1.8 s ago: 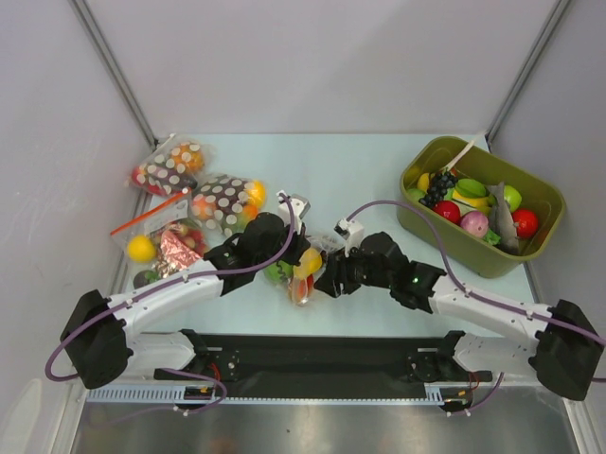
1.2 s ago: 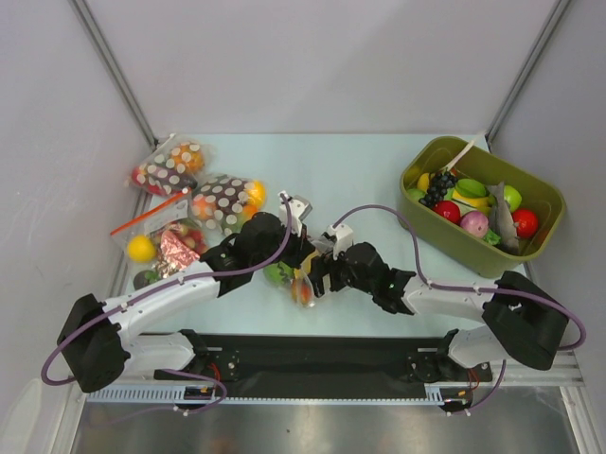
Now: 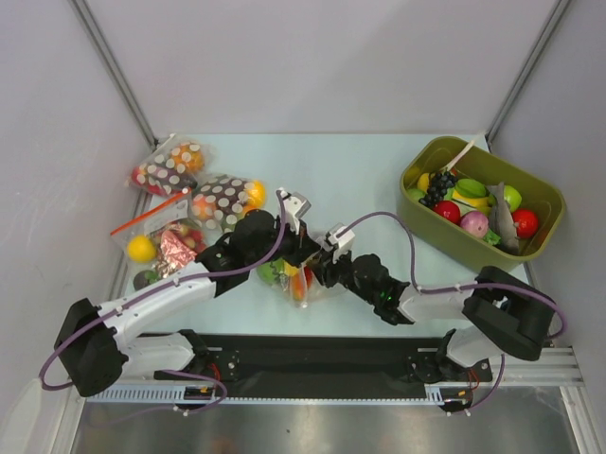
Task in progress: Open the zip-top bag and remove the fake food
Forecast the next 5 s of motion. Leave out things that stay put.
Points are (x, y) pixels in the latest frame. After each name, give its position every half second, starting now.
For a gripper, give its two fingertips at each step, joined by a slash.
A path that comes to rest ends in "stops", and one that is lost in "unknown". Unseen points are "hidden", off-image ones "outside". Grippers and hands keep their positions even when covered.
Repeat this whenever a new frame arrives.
clear zip-top bag: (299, 270) (296, 267) (294, 268) (294, 270) (295, 272) (296, 274) (297, 276) (305, 279) (317, 269) (330, 264) (336, 265)
yellow toy pear: (297, 264) (300, 256) (298, 255) (300, 258) (304, 267) (303, 273) (302, 278) (316, 278) (332, 268) (343, 257) (348, 255)
red-orange toy mango: (300, 283) (300, 282) (298, 285) (303, 287) (307, 292) (308, 294) (310, 297) (324, 298) (338, 284) (351, 271) (354, 269)
round green toy vegetable: (271, 270) (271, 270) (271, 271) (273, 271) (275, 274) (273, 275) (272, 275) (279, 281) (298, 283) (319, 282) (326, 284)
robot's left gripper: (319, 245)/(319, 245) (295, 237)/(295, 237) (287, 245)/(287, 245) (287, 249)/(287, 249) (290, 254)/(290, 254) (287, 252)/(287, 252) (288, 253)/(288, 253) (292, 255)/(292, 255) (307, 253)/(307, 253) (322, 260)/(322, 260) (318, 264)/(318, 264)
robot's right gripper: (307, 260)/(312, 256) (305, 262)/(312, 256) (293, 265)/(308, 253) (287, 260)/(305, 247) (289, 270)/(308, 256) (285, 272)/(306, 261) (285, 271)/(299, 266) (302, 271)/(319, 265) (324, 257)/(343, 253) (337, 240)/(358, 236) (345, 235)/(367, 232)

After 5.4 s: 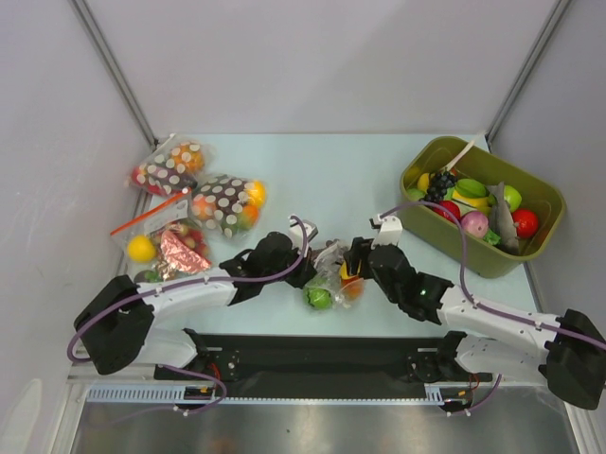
yellow toy pear: (351, 268) (376, 225) (469, 197) (476, 198) (481, 199) stops
dark red toy grapes: (328, 253) (334, 253) (338, 256) (339, 257) (337, 259) (338, 261) (339, 262) (335, 259) (327, 256) stops
round green toy vegetable: (319, 296) (319, 296) (319, 295) (318, 295) (315, 295) (314, 295) (314, 295) (314, 295) (309, 295) stops
oblong green toy vegetable: (471, 188) (471, 188) (464, 187) (457, 187) (447, 186) stops
robot's left gripper: (317, 273)/(317, 273) (317, 272)/(317, 272) (321, 265)/(321, 265) (317, 261)/(317, 261) (313, 258)/(313, 258) (312, 257)/(312, 257) (312, 257)/(312, 257) (316, 261)/(316, 261) (316, 264)/(316, 264) (317, 267)/(317, 267) (322, 270)/(322, 270)
robot's right gripper: (347, 253)/(368, 250) (376, 210)/(398, 210) (480, 185)/(500, 197) (479, 179)/(507, 194) (472, 171)/(501, 184) (356, 244)/(361, 242) (343, 276)/(348, 274) (341, 289)/(348, 287) (336, 290)/(357, 284) (333, 287)/(353, 282) (340, 270)/(359, 267)

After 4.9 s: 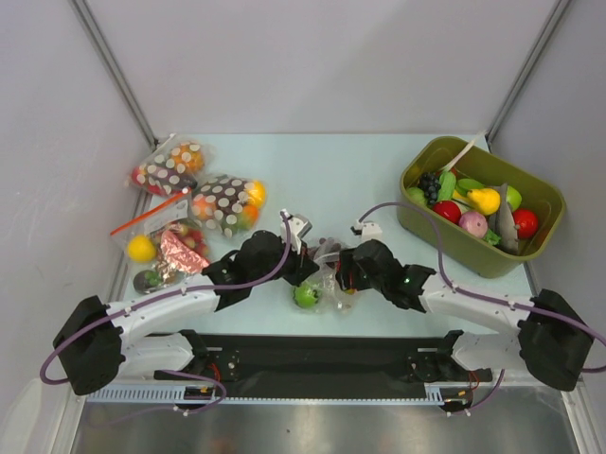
red-orange toy mango: (347, 277) (349, 264) (346, 280) (384, 234) (475, 193) (510, 208) (515, 238) (505, 245) stops
round green toy vegetable: (307, 294) (312, 295) (307, 285) (302, 284) (299, 284) (299, 284) (298, 285) (297, 285) (298, 285) (299, 286) (308, 286)
robot's left gripper: (319, 267)/(319, 267) (325, 270)/(325, 270) (324, 246)/(324, 246) (314, 245)/(314, 245) (308, 249)/(308, 249) (309, 250)/(309, 250) (308, 252)/(308, 252) (308, 251)/(308, 251) (309, 253)/(309, 253) (310, 253)/(310, 253) (312, 257)/(312, 257)
robot's right gripper: (339, 275)/(358, 271) (341, 266)/(360, 263) (338, 284)/(354, 278) (371, 242)/(389, 239) (463, 187)/(482, 195) (509, 199)/(527, 212) (510, 200)/(534, 219) (410, 195)/(421, 194) (332, 265)/(336, 262) (332, 261)/(341, 256) (325, 250)/(344, 243)

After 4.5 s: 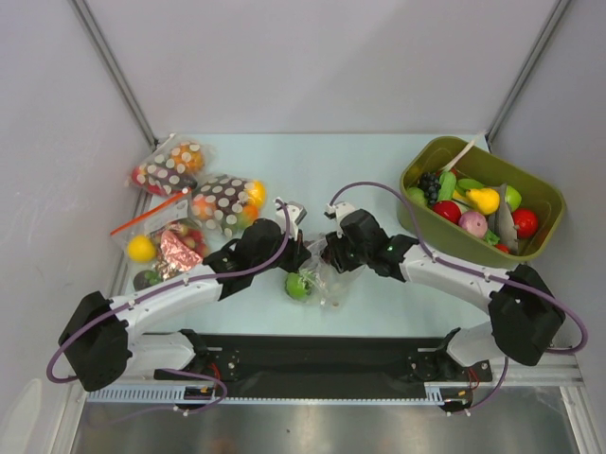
clear zip-top bag: (325, 271) (325, 269) (326, 267) (322, 266) (316, 266) (313, 266) (315, 262) (325, 264) (335, 264) (341, 260) (342, 258)
dark red toy grapes: (330, 253) (322, 252) (313, 254) (300, 261) (289, 269) (284, 272) (303, 256) (324, 252) (337, 253) (339, 252) (342, 249)
round green toy vegetable: (299, 286) (308, 286) (312, 286) (310, 286) (309, 288) (309, 289) (299, 288) (305, 286) (315, 286) (320, 285) (321, 283)
robot's left gripper: (310, 253)/(310, 253) (312, 257)/(312, 257) (316, 258)/(316, 258) (318, 259)/(318, 259) (319, 259)/(319, 259) (320, 260)/(320, 260) (309, 253)/(309, 253) (300, 248)/(300, 248) (309, 247)/(309, 247) (327, 250)/(327, 250) (329, 251)/(329, 251)
robot's right gripper: (332, 261)/(341, 256) (325, 250)/(344, 243) (322, 243)/(340, 239) (312, 243)/(323, 241) (298, 240)/(311, 238) (295, 240)/(296, 239) (312, 241)/(313, 241) (329, 239)/(330, 238) (339, 243)/(340, 242) (333, 241)/(333, 241) (333, 238)/(333, 237)

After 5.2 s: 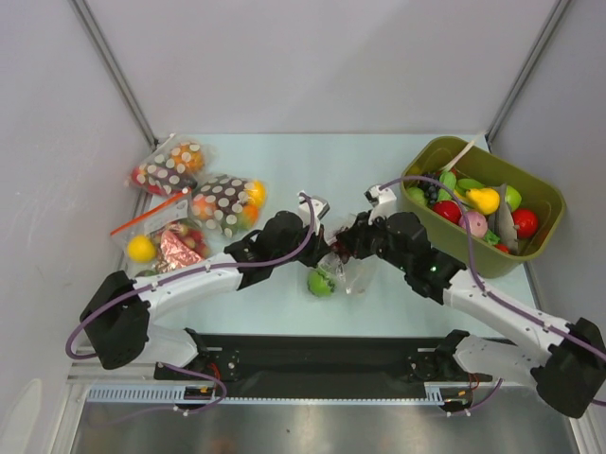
yellow toy pear: (484, 201) (484, 201) (484, 201) (483, 200) (482, 200) (484, 202) (494, 213) (516, 231) (518, 242) stops
dark red toy grapes: (343, 248) (347, 235) (350, 223) (393, 198) (447, 170) (462, 173) (482, 185) hidden (486, 184) stops
robot's left gripper: (329, 250)/(329, 250) (325, 256)/(325, 256) (325, 258)/(325, 258) (323, 258)/(323, 258) (316, 259)/(316, 259) (316, 259)/(316, 259) (315, 259)/(315, 259) (316, 258)/(316, 258) (317, 256)/(317, 256) (305, 246)/(324, 258) (305, 269)/(324, 277)
robot's right gripper: (338, 234)/(339, 234) (347, 224)/(347, 224) (358, 200)/(358, 200) (441, 141)/(442, 141) (471, 145)/(471, 145) (461, 142)/(478, 148) (491, 130)/(518, 138) (386, 189)/(389, 188) (337, 261)/(338, 261) (346, 273)/(347, 273) (347, 273)/(348, 272)

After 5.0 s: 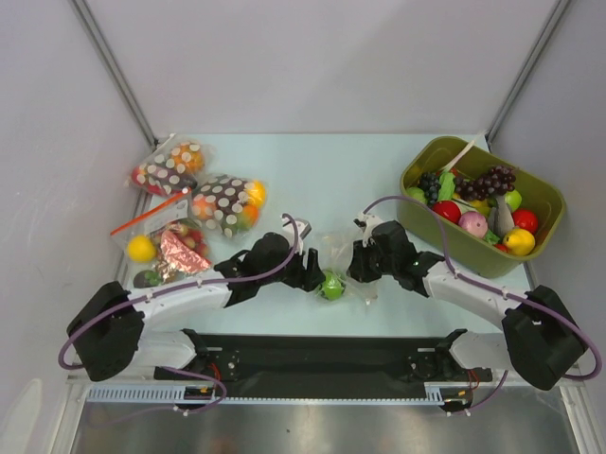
clear zip-top bag: (347, 267) (346, 265) (349, 268) (351, 269) (348, 269) (342, 275) (338, 288) (335, 283) (327, 270) (321, 263) (315, 260)
round green toy vegetable: (331, 285) (335, 282) (337, 282) (338, 281) (336, 282) (336, 293) (332, 300) (359, 275) (391, 242) (439, 223) (479, 224)
robot's left gripper: (305, 268)/(324, 277) (309, 282)/(323, 286) (319, 283)/(321, 284) (322, 281)/(323, 281) (321, 281)/(322, 281) (323, 279)/(323, 279) (321, 281)/(321, 281) (310, 266)/(310, 266) (294, 255)/(294, 255) (279, 241)/(279, 241) (274, 238)/(276, 238)
robot's right gripper: (347, 273)/(348, 272) (350, 268)/(356, 266) (357, 267)/(366, 266) (349, 267)/(361, 264) (335, 270)/(350, 266) (321, 287)/(341, 281) (315, 298)/(334, 291) (334, 287)/(355, 280) (366, 242)/(391, 238) (480, 192)/(507, 205) (525, 202)/(547, 222)

